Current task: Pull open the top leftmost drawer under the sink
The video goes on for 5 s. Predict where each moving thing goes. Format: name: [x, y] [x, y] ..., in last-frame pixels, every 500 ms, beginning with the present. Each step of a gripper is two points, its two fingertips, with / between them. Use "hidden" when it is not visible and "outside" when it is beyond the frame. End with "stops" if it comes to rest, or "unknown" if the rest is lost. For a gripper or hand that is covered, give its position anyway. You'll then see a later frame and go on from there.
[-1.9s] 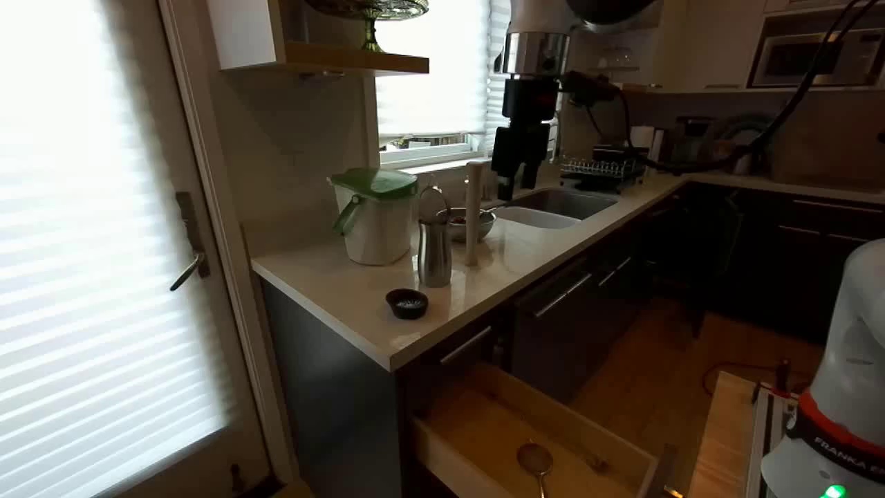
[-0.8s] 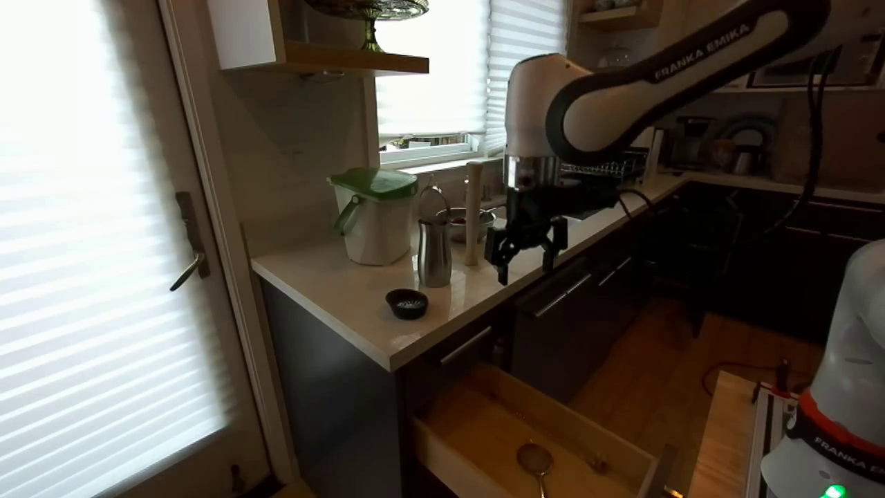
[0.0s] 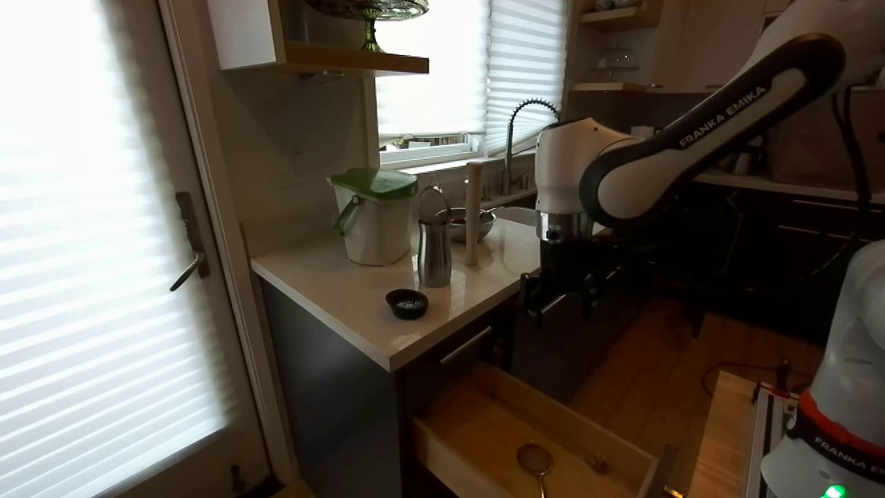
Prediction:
gripper: [584, 316]/[540, 325] [563, 348]/[518, 340] [536, 367]/[493, 351] [535, 374]/[492, 356] [542, 359]/[502, 339] [547, 352]/[509, 329] [537, 361]/[502, 334] [535, 370]/[501, 343] [510, 331]/[478, 302] [520, 333]/[486, 305] [556, 367]/[519, 341]

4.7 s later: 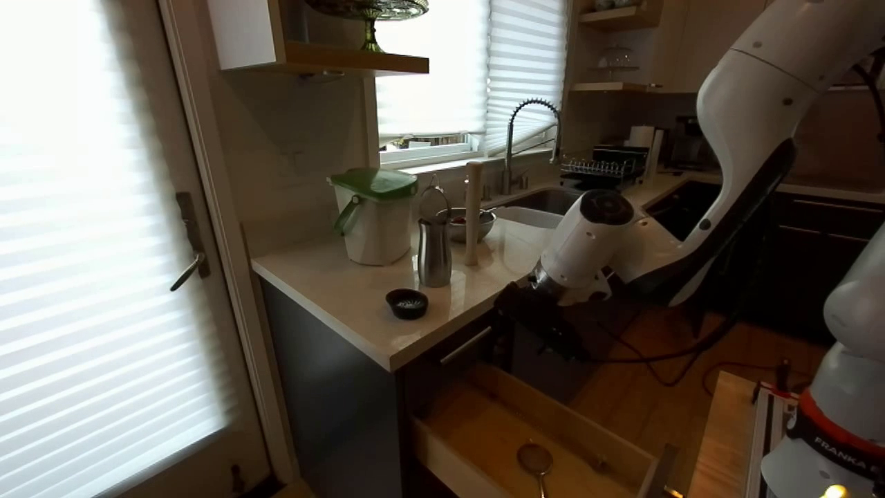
gripper: [537, 349]/[502, 323] [562, 374]/[526, 350] [554, 370]/[518, 344] [543, 429]/[498, 407] [486, 393]/[446, 371] [466, 369]/[430, 344] [477, 385]/[443, 356] [510, 438]/[475, 405] [505, 441]/[470, 408] [516, 426]/[482, 392] [508, 418]/[477, 382]

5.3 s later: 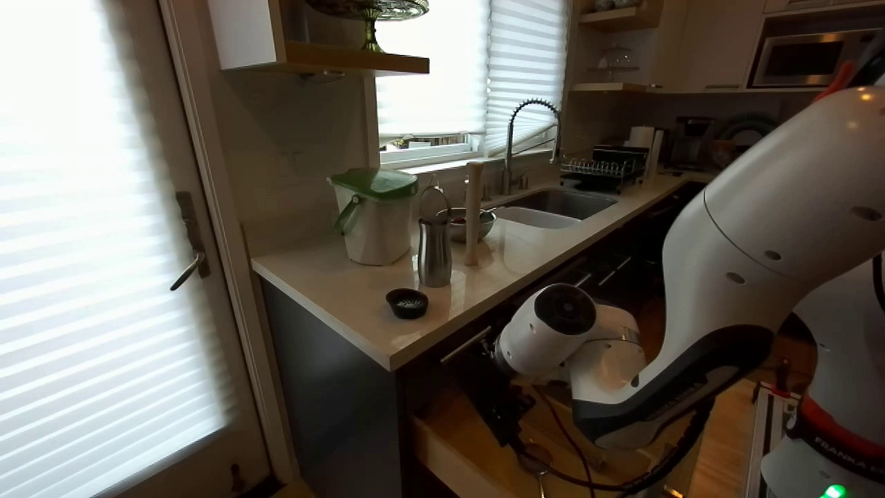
gripper: [501, 409]/[474, 371] [498, 385]/[473, 348] [495, 376]/[472, 341] [491, 371]/[468, 338] [490, 373]/[464, 343] [523, 390]/[489, 364] [516, 385]/[484, 353] [504, 370]/[479, 335] [482, 372]/[459, 338] [479, 383]/[456, 349] [480, 383]/[456, 350]

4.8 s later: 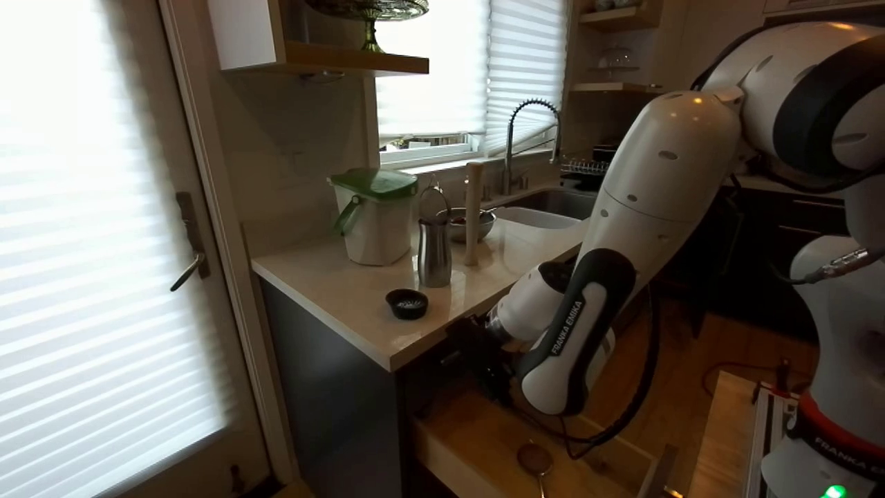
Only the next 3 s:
dark wooden drawer with metal handle: [451, 364] [453, 365] [460, 369] [475, 379] [486, 386] stops
gripper: [479, 383]/[456, 349] [481, 383]/[456, 350] [492, 391]/[467, 356] [550, 428]/[516, 391] [585, 407]/[553, 372] [586, 364]/[553, 328] [557, 298]/[530, 261]

